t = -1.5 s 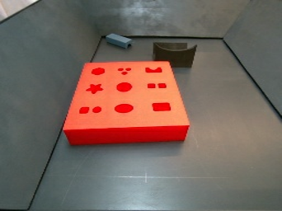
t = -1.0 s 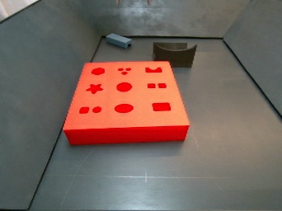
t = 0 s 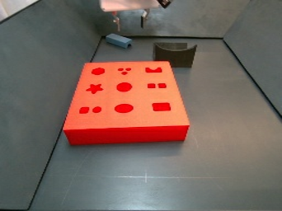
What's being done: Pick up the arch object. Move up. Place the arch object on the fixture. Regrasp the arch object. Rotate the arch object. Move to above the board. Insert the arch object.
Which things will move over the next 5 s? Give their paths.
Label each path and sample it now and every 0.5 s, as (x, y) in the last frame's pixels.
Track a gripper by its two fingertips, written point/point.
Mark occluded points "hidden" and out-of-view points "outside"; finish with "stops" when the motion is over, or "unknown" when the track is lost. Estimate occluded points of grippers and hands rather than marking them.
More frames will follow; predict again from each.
blue arch block: (119, 41) (119, 41) (119, 41) (119, 41) (119, 41) (120, 41) (119, 39) (119, 30) (119, 19) (117, 5) hidden
gripper: (142, 28)/(121, 31) (141, 39)/(122, 42) (135, 39)/(116, 42) (135, 43)/(116, 47) (130, 44)/(121, 46) (129, 46)/(121, 47) (127, 45)/(119, 46) (128, 35)/(119, 36) (128, 23)/(119, 24) (127, 9)/(118, 10) outside

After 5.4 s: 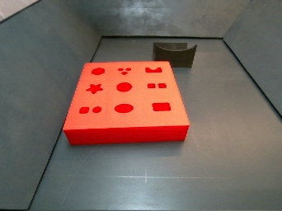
blue arch block: hidden (149, 0) (163, 1) (173, 2) (176, 4) (175, 13) (174, 29) (173, 44) (173, 49) stops
gripper: outside (158, 2)/(145, 3) (172, 5)/(159, 6) (184, 5)/(170, 7) (186, 5)/(173, 6) (187, 6)/(173, 6) (183, 29)/(171, 29) (182, 47)/(171, 47) (188, 48)/(165, 48) (194, 35)/(166, 34) (198, 13)/(168, 13)

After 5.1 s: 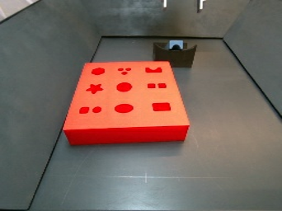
gripper: (199, 11)/(169, 10) (203, 2)/outside (202, 2)/outside (200, 2)/outside outside outside outside (190, 16)/(161, 16) (187, 35)/(160, 36) (186, 47)/(161, 47) (181, 47)/(166, 47)

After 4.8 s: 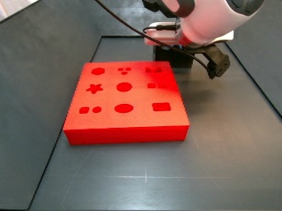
blue arch block: hidden hidden (157, 17) hidden hidden hidden (130, 0) (125, 0) (122, 0) stops
gripper: (186, 47)/(161, 47) (175, 41)/(164, 41) (163, 20)/(151, 20) outside outside outside outside outside outside outside outside

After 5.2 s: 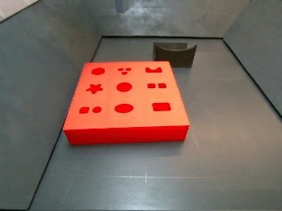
blue arch block: (122, 0) (122, 0) (123, 0) (122, 0) (122, 0) (123, 12) (124, 31) (124, 39) (125, 44) (125, 48) (125, 48)
gripper: outside outside outside outside outside (117, 8)/(131, 8) (119, 30)/(131, 30) (120, 45)/(132, 45) (115, 45)/(137, 45) (112, 32)/(140, 32) (110, 23)/(139, 22)

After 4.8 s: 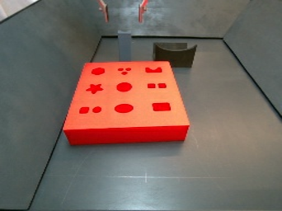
gripper: (111, 22)/(140, 22) (111, 24)/(138, 21) (112, 26)/(136, 20) (116, 27)/(132, 18) (121, 28)/(128, 18) (126, 28)/(124, 18) (131, 28)/(119, 18) (135, 26)/(115, 19) (138, 25)/(112, 21) (139, 23)/(110, 22) (138, 32)/(110, 31)

